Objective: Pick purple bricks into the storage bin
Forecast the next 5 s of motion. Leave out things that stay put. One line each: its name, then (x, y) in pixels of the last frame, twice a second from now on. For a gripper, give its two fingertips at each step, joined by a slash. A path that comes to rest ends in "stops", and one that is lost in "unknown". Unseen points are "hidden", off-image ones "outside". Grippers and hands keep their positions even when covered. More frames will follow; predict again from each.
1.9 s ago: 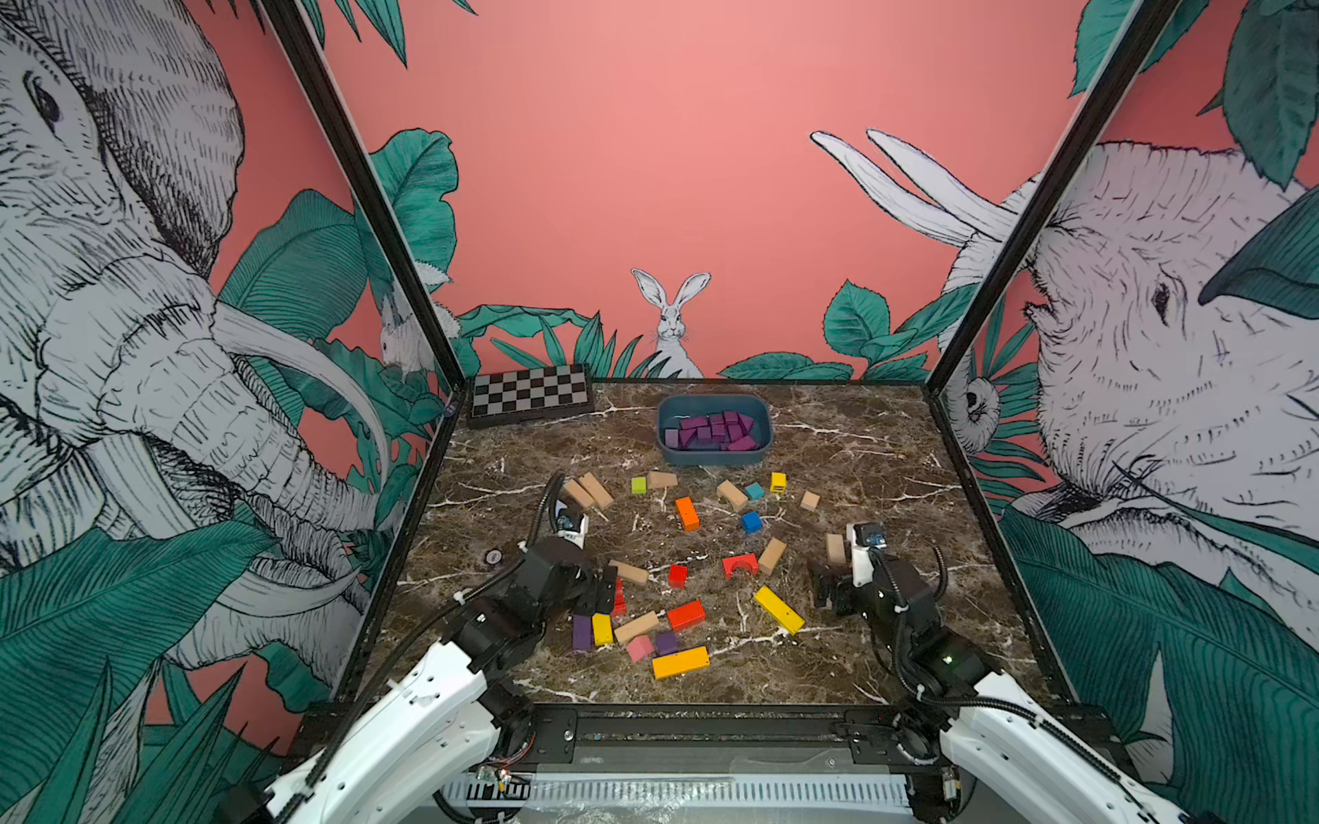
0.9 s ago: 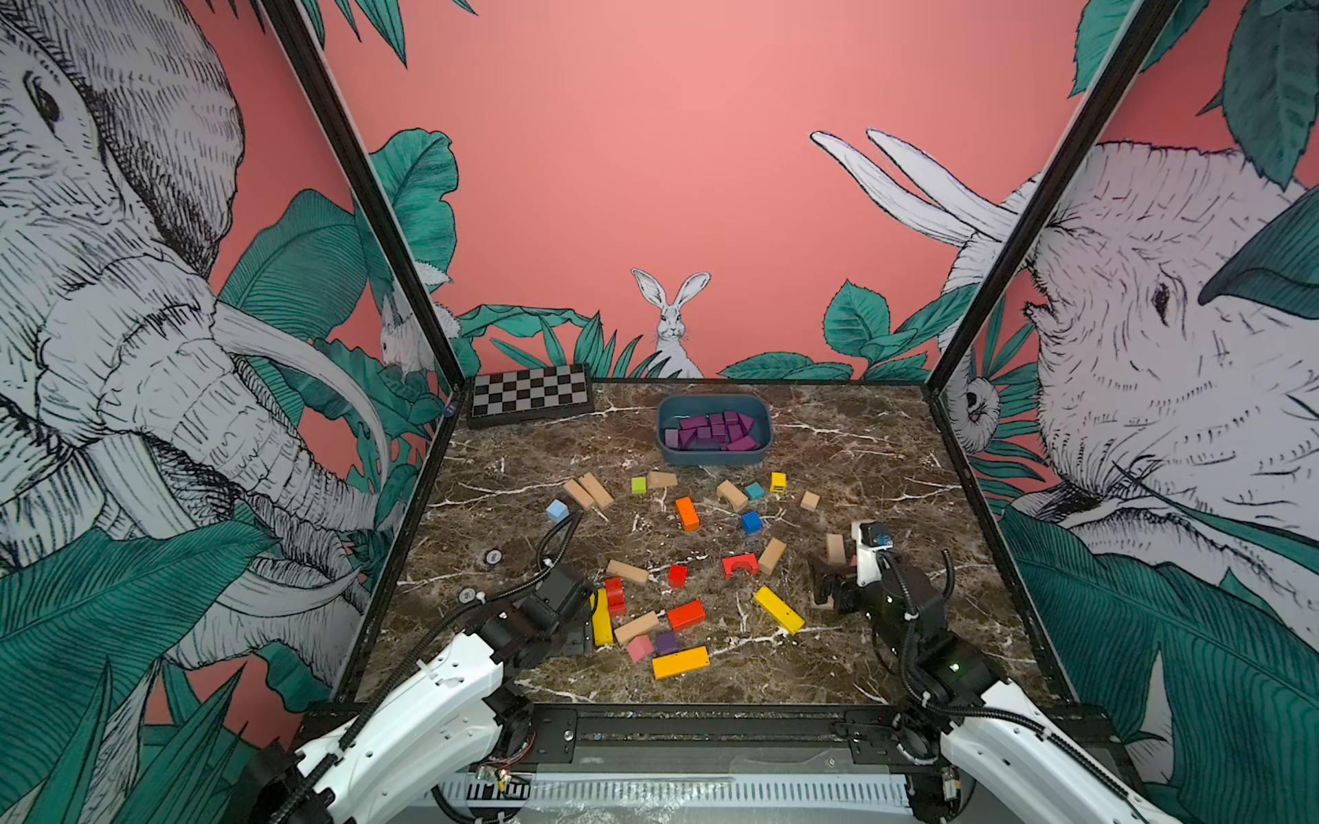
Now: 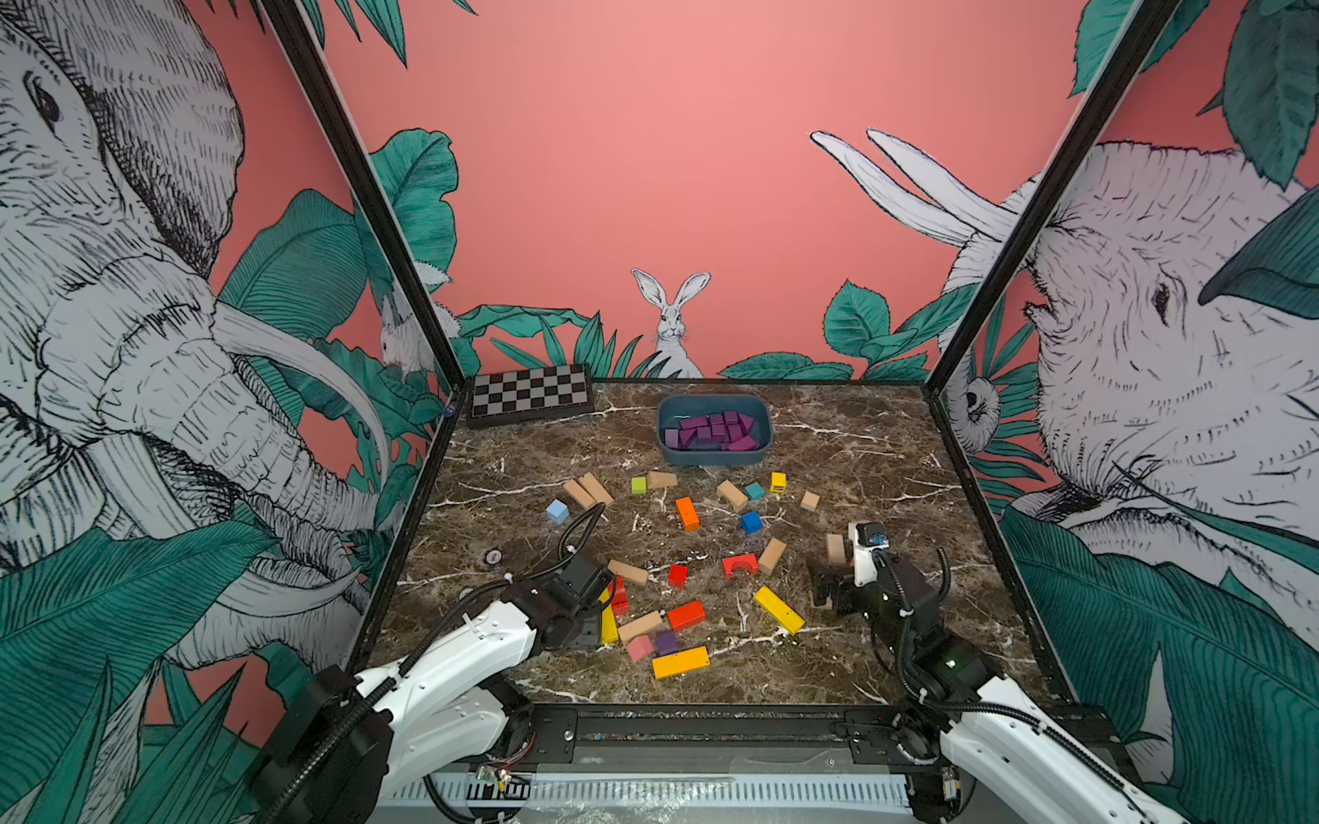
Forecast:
left gripper: (575, 641)/(596, 643) (572, 621)/(592, 625) (603, 558)/(623, 562) (647, 479)/(666, 483) (684, 418)/(702, 422) (687, 420)/(709, 425) (677, 447)/(702, 455) (668, 527)/(690, 536) (671, 618)/(688, 632) (669, 641)/(683, 659) (668, 643)/(679, 662)

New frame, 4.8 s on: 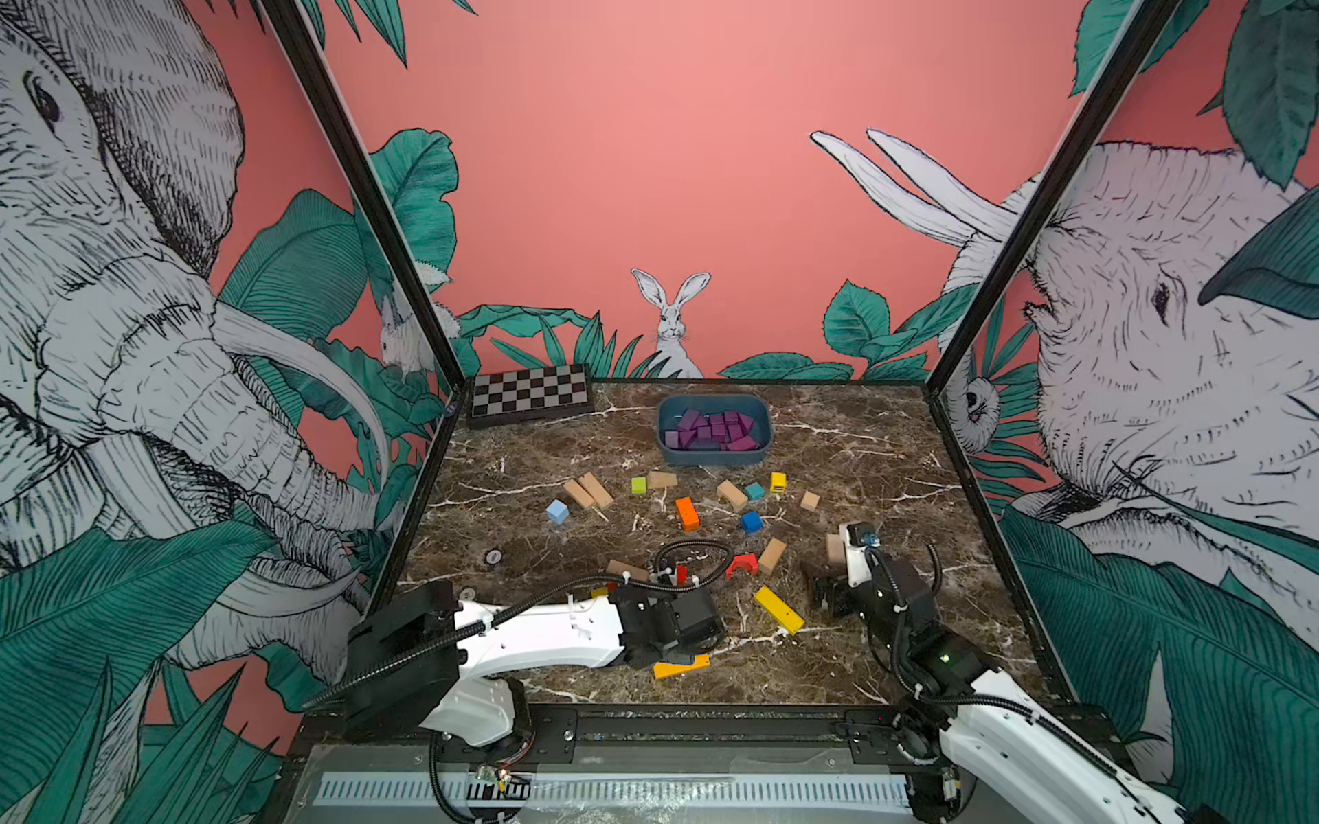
left gripper: (668, 643)/(680, 661) (668, 645)/(678, 663) (668, 647)/(676, 665) (669, 644)/(677, 662) (681, 601)/(690, 615) (695, 490)/(712, 496) (707, 441)/(724, 445) (702, 430)/(723, 434) (692, 423)/(716, 431) (632, 432)/(647, 443) (532, 526)/(563, 526)
right gripper: (812, 604)/(816, 581) (812, 604)/(816, 581) (812, 604)/(816, 581) (812, 604)/(816, 581) (812, 604)/(816, 581) (811, 606)/(816, 583) (809, 607)/(813, 582) (808, 605)/(810, 581) (810, 594)/(815, 571) (824, 551)/(842, 538) (839, 540)/(864, 535)

